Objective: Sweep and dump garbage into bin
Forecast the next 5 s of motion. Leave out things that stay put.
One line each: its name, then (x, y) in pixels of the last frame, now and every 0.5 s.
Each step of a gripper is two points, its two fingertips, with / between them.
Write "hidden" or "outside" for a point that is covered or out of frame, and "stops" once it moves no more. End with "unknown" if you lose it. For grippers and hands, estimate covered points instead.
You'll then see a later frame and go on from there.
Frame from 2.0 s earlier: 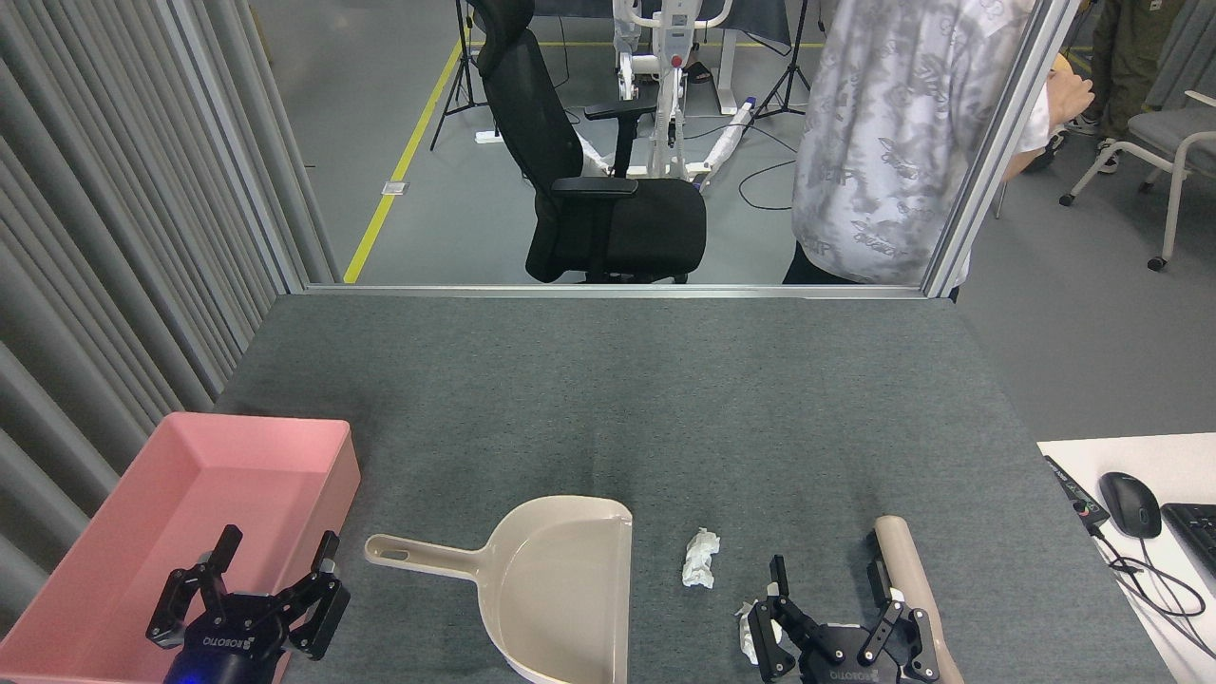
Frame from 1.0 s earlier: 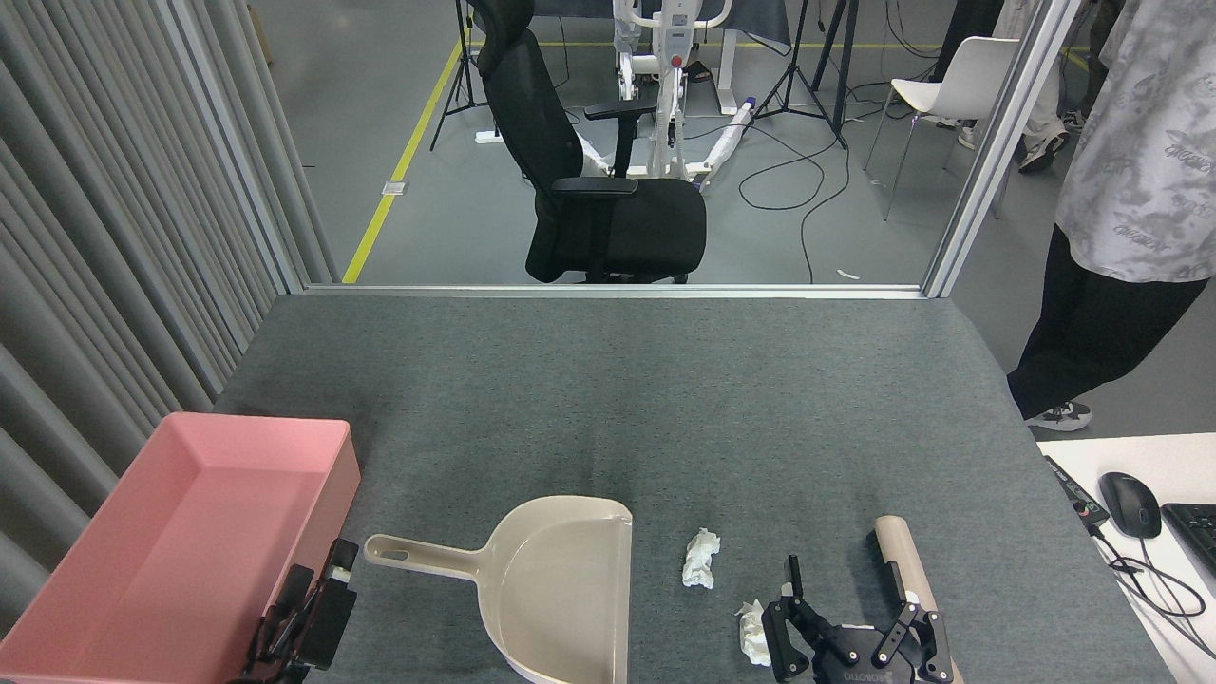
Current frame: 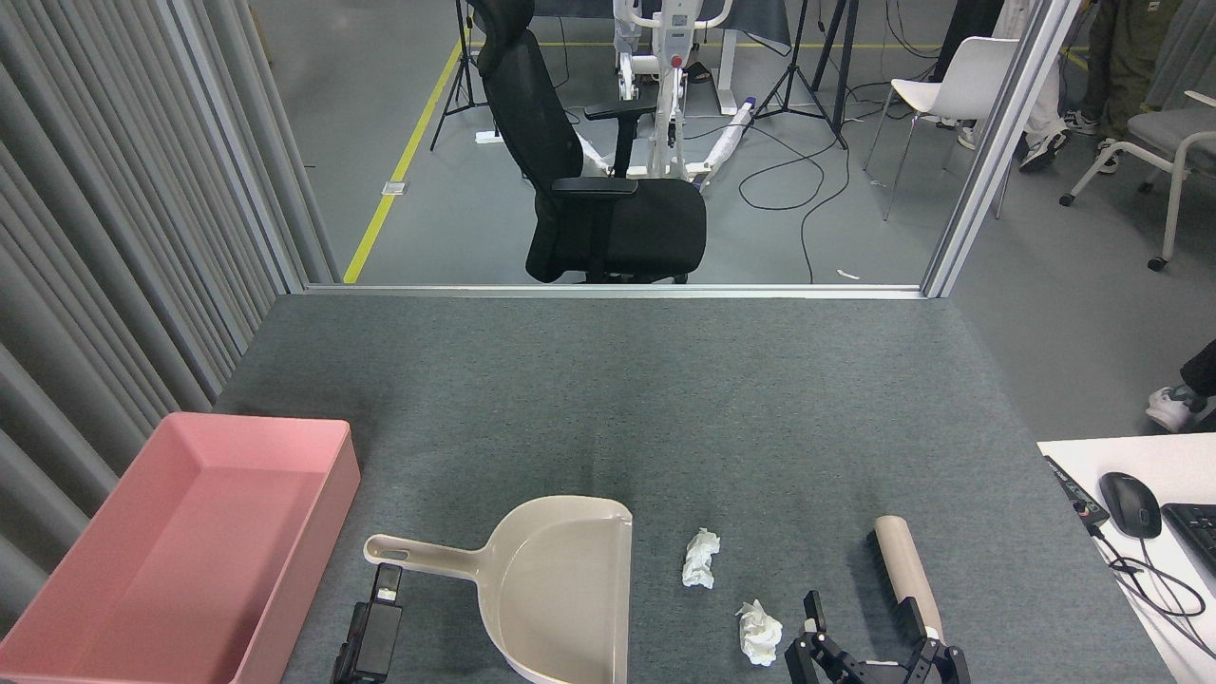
robot's left gripper: (362, 604)/(382, 567) (378, 603)/(398, 565) (387, 579)/(407, 540) (393, 568)/(414, 529) (387, 550)/(407, 510) (385, 547)/(407, 507) (382, 550)/(404, 510) (381, 551)/(404, 511) (382, 546)/(404, 509) (401, 525)/(408, 517) (409, 517)/(409, 516)
robot's right gripper: (907, 597)/(818, 591) (952, 631)/(864, 621) (978, 664)/(887, 653) outside outside outside outside outside stops

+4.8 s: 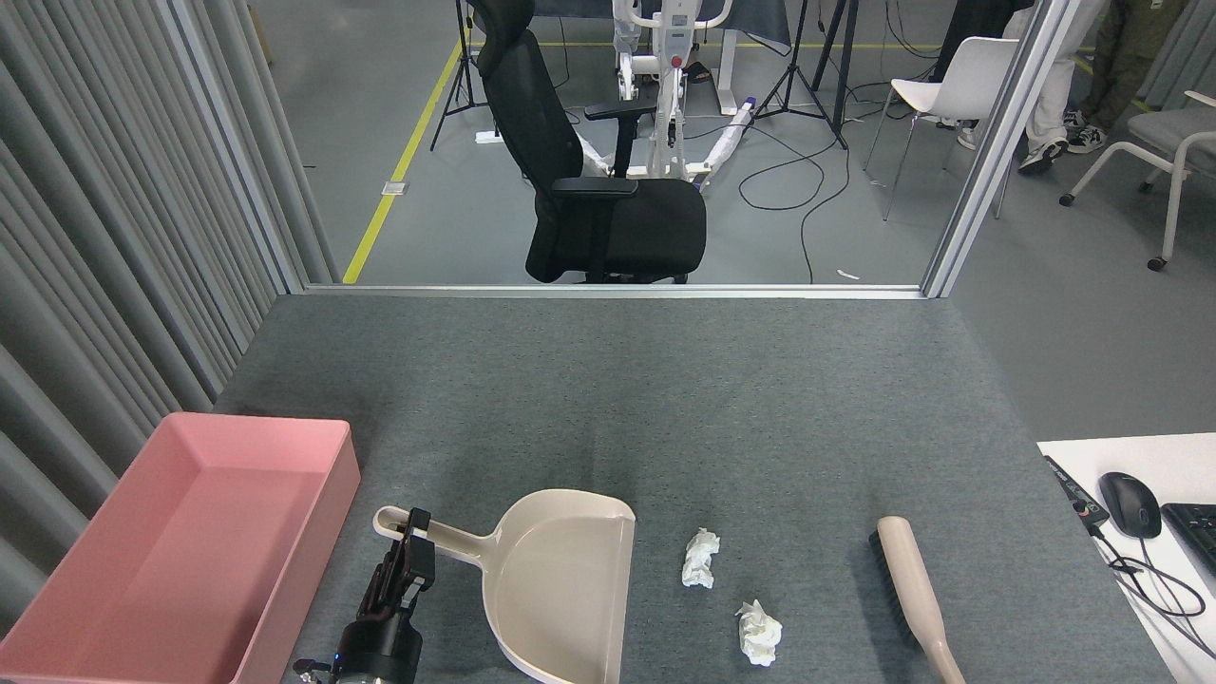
beige dustpan: (536, 578) (536, 578) (536, 578) (536, 578) (536, 578) (536, 578) (535, 578) (533, 580) (531, 570) (523, 547) (497, 507)
beige hand brush: (920, 606) (884, 610) (729, 600) (587, 580) (666, 512) (802, 503) (840, 536) stops
crumpled white paper ball: (701, 559) (701, 559) (616, 559) (535, 557) (531, 556) (527, 575) (526, 580) (524, 580) (523, 570) (515, 550) (491, 514)
crumpled white paper ball: (758, 633) (758, 633) (653, 639) (554, 644) (570, 644) (574, 650) (574, 652) (577, 651) (582, 636) (574, 616) (551, 576)
robot's left gripper: (407, 518)/(409, 516) (409, 516)/(409, 516) (409, 518)/(409, 518) (409, 519)/(409, 519) (410, 519)/(410, 519) (410, 520)/(410, 520) (409, 522)/(409, 522) (408, 527)/(408, 527) (402, 533)/(402, 533) (380, 529)/(380, 529) (351, 501)/(351, 501)
robot's right gripper: outside outside outside (623, 649)/(617, 649) (680, 571)/(674, 570) (859, 547)/(852, 546) (929, 606)/(854, 598) (945, 629)/(868, 619) (947, 634)/(870, 623) stops

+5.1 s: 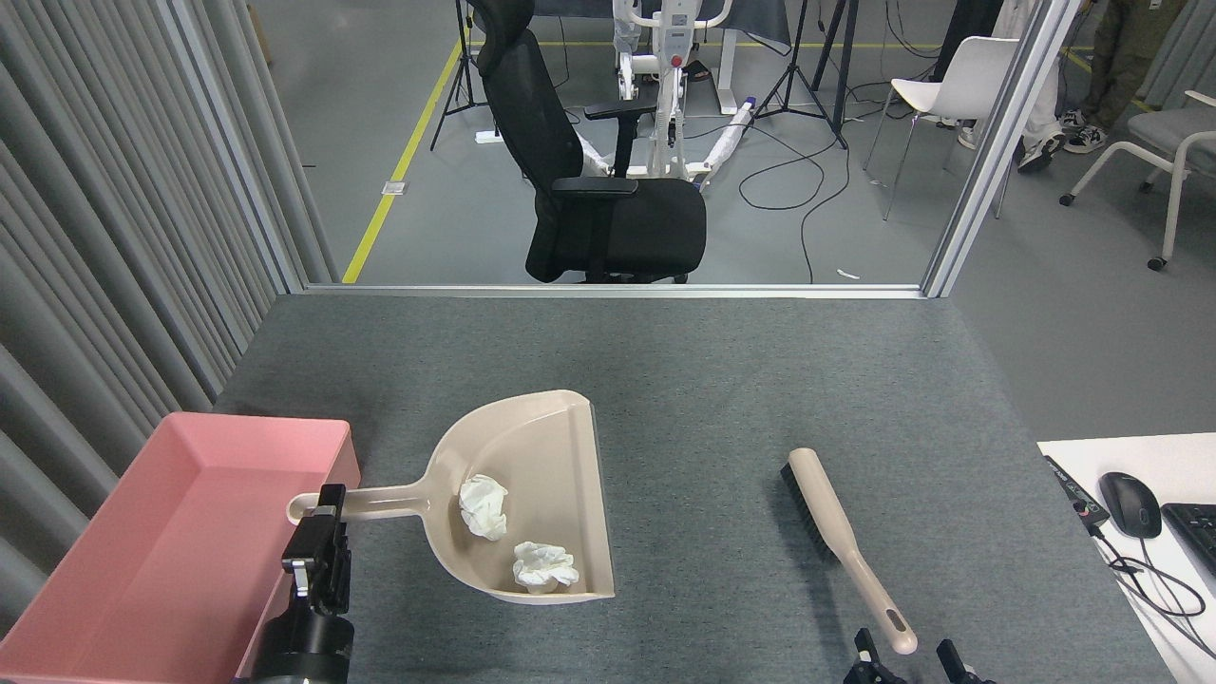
beige dustpan: (490, 498) (395, 460) (264, 442) (118, 449) (63, 464) (35, 467) (142, 424) (422, 463) (591, 527) (648, 574) (635, 586)
crumpled white paper ball: (484, 505) (385, 477) (254, 463) (102, 469) (58, 480) (239, 495) (270, 498) stops
crumpled white paper ball: (545, 566) (450, 526) (326, 506) (180, 511) (132, 541) (257, 570) (278, 579) hidden (277, 579) stops
robot's left gripper: (336, 496)/(336, 495) (246, 491)/(245, 490) (71, 479)/(70, 477) outside outside outside outside (268, 386)/(266, 383) (453, 453)/(453, 450) (529, 504)/(530, 501) (493, 534)/(508, 499)

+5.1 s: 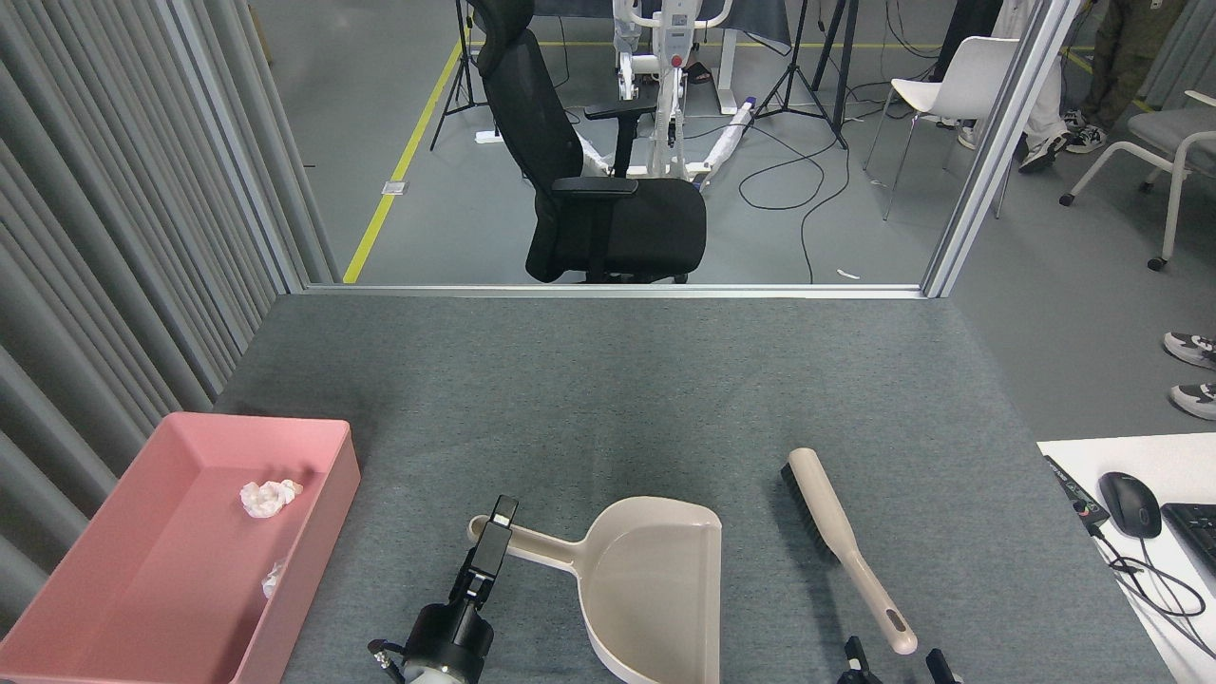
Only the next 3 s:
robot's left gripper: (489, 535)/(505, 500) (429, 570)/(459, 542) (321, 566)/(379, 557) (285, 557)/(360, 559) (274, 544)/(359, 557) stops
robot's right gripper: (935, 654)/(859, 642) (935, 654)/(858, 641) (933, 648)/(857, 638) (942, 643)/(859, 641) (985, 630)/(897, 624) (934, 594)/(847, 583) (893, 571)/(803, 571)

